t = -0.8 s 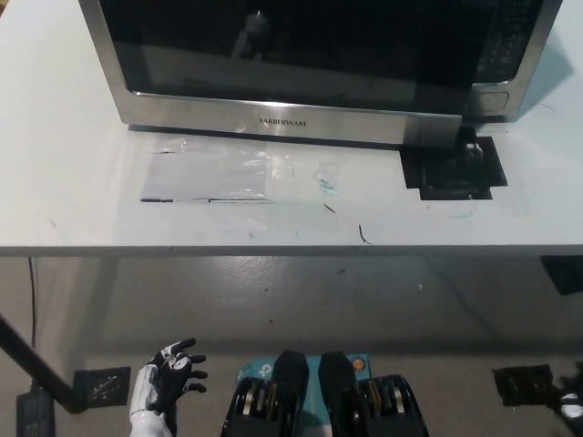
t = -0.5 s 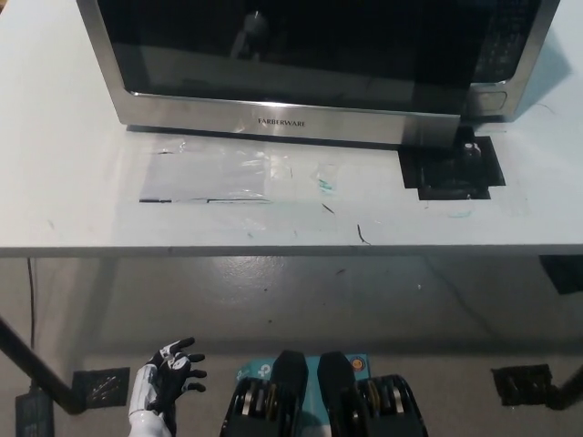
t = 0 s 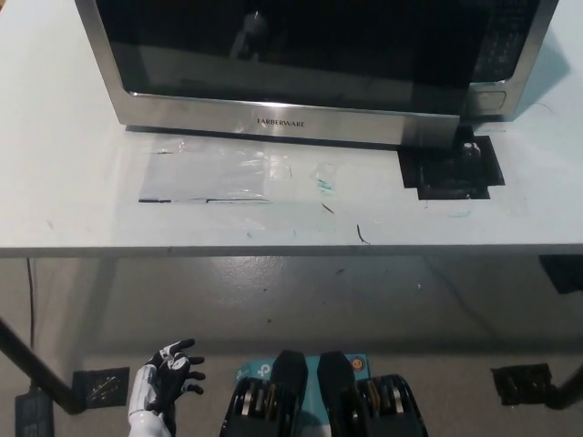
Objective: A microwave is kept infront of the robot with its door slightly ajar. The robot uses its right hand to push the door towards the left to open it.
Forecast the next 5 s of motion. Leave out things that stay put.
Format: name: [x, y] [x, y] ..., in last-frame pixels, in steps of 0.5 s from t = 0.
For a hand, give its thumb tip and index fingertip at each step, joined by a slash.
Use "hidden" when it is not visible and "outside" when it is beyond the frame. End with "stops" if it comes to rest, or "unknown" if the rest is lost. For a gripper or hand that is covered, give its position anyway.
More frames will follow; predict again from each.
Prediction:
microwave door with dark glass and steel frame: [283, 60] [286, 59] [287, 58] [287, 58] [277, 60] [270, 67] [267, 89] [253, 117] [222, 151] [177, 179] [135, 193]
right robot hand: outside [578, 101]/[581, 53] [541, 60]/[539, 26] [506, 46]/[514, 7] [483, 46]/[489, 5] [475, 70]/[477, 16] [464, 151]/[466, 86] [429, 218]/[420, 174] [366, 287]/[346, 237] [317, 333]/[299, 266] [311, 362]/[291, 293]

